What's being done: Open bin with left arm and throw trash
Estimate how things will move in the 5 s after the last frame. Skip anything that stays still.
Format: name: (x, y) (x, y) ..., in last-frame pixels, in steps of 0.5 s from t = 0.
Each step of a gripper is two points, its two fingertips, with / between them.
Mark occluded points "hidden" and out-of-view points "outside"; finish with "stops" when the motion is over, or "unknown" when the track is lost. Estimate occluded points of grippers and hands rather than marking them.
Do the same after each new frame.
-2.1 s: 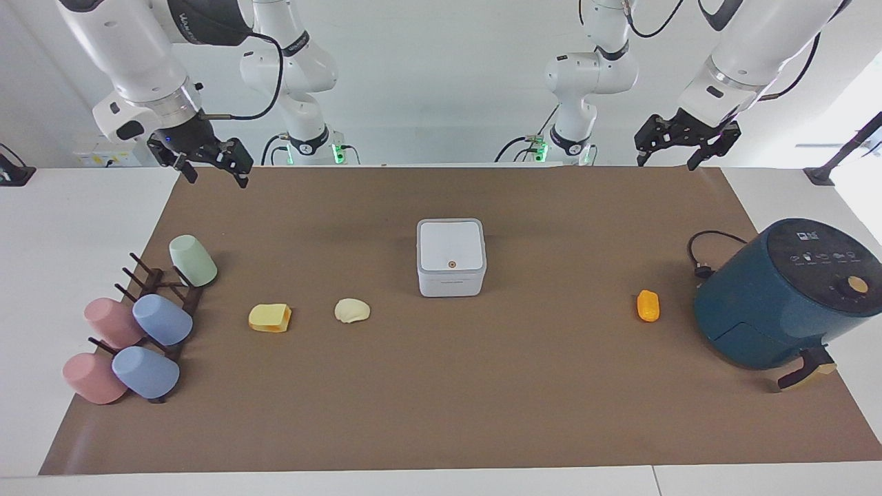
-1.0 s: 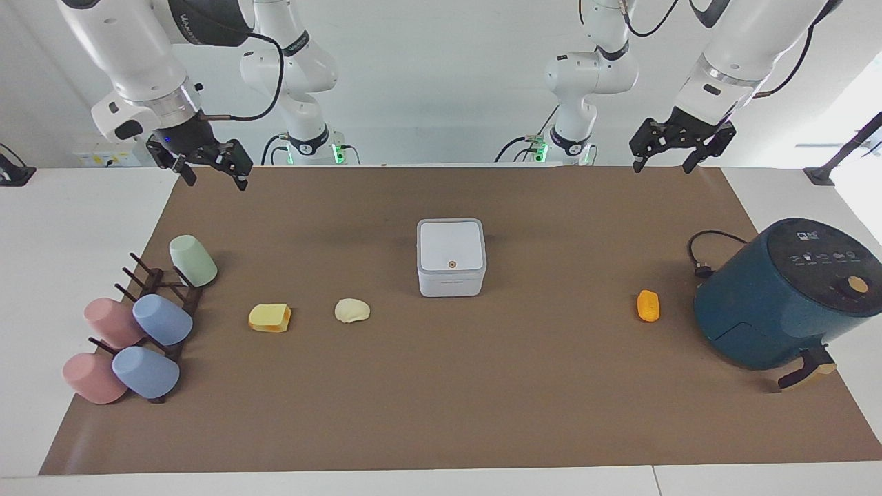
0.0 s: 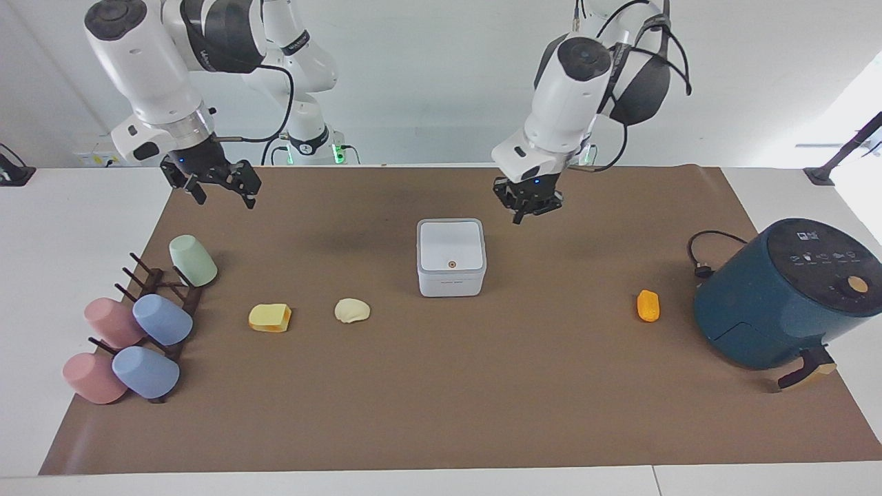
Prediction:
yellow apple chunk: (270, 318) (270, 318) (270, 318) (271, 318) (276, 317) (277, 318) (267, 297) (249, 244) (245, 214) (272, 206) (348, 218)
robot's left gripper: (517, 221)/(518, 221) (465, 256)/(466, 256) (453, 264)/(454, 264) (450, 265)/(450, 265) (452, 268)/(452, 268) (452, 268)/(452, 268) (455, 261)/(455, 261) (487, 221)/(487, 222) (570, 189)/(572, 190) (614, 174)/(652, 181) (647, 172)/(694, 177)
robot's right gripper: (204, 201)/(250, 205) (221, 264)/(263, 268) (226, 291)/(264, 296) (239, 307)/(278, 309) (250, 314)/(288, 314) (274, 318)/(281, 318) (265, 295)/(269, 294) (245, 236)/(250, 236) (239, 200)/(244, 200) (279, 200)/(284, 200) (363, 210)/(367, 210)

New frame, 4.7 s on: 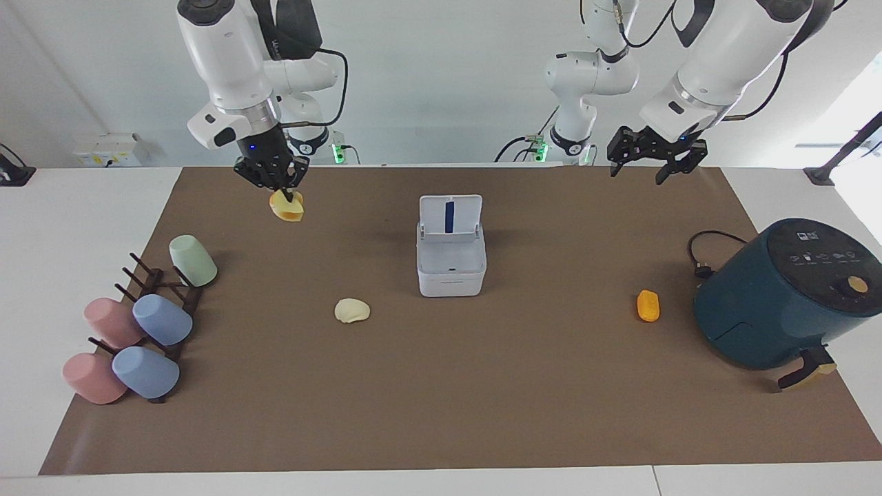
yellow apple chunk: (287, 205) (397, 229) (439, 249) (450, 237) (465, 254) stops
cream food scrap: (353, 310) (353, 310) (353, 310) (353, 310) (353, 310) (353, 310) (353, 310) (353, 310) (354, 310) (356, 299) (396, 267)
robot's left gripper: (632, 172)/(679, 178) (650, 172)/(697, 176) (651, 177)/(699, 180) (646, 177)/(694, 180) (646, 177)/(694, 180) (646, 182)/(693, 185) (644, 241)/(688, 250) (636, 293)/(677, 306) (638, 302)/(677, 314) (635, 307)/(669, 317) (631, 295)/(649, 300)
robot's right gripper: (310, 201)/(315, 201) (395, 223)/(400, 223) (441, 243)/(446, 244) (445, 230)/(456, 231) (427, 222)/(466, 226) (382, 252)/(421, 255) (329, 286)/(369, 277) (327, 307)/(364, 292) (344, 313)/(360, 305) (346, 296)/(351, 294) (398, 259)/(403, 257)

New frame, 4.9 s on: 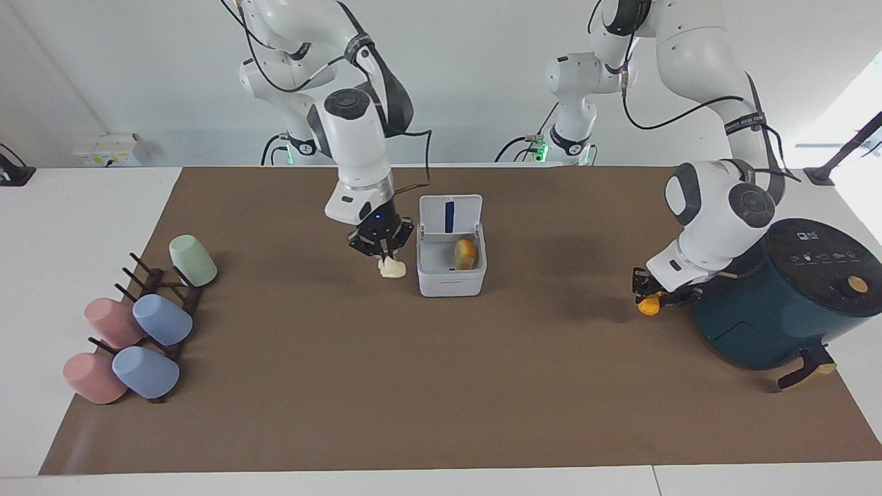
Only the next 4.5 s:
cream food scrap: (391, 267) (418, 267) (444, 266) (445, 265) (446, 265) (446, 265) hidden hidden hidden hidden
orange food piece: (650, 303) (600, 283) (551, 264) (544, 262) (471, 245) (451, 252) (449, 260) stops
robot's left gripper: (640, 302)/(658, 307) (549, 265)/(567, 269) (540, 263)/(558, 267) (515, 255)/(532, 259) (444, 241)/(461, 245) (443, 248)/(461, 252) (438, 241)/(477, 250) (544, 238)/(589, 239) (648, 197)/(695, 201) (648, 175)/(694, 178)
robot's right gripper: (385, 264)/(390, 263) (431, 244)/(436, 243) (427, 242)/(450, 237) (386, 249)/(428, 244) (294, 256)/(339, 255) (248, 228)/(295, 231) (219, 212)/(266, 217) (220, 206)/(267, 211) (220, 205)/(268, 209) (215, 191)/(263, 196)

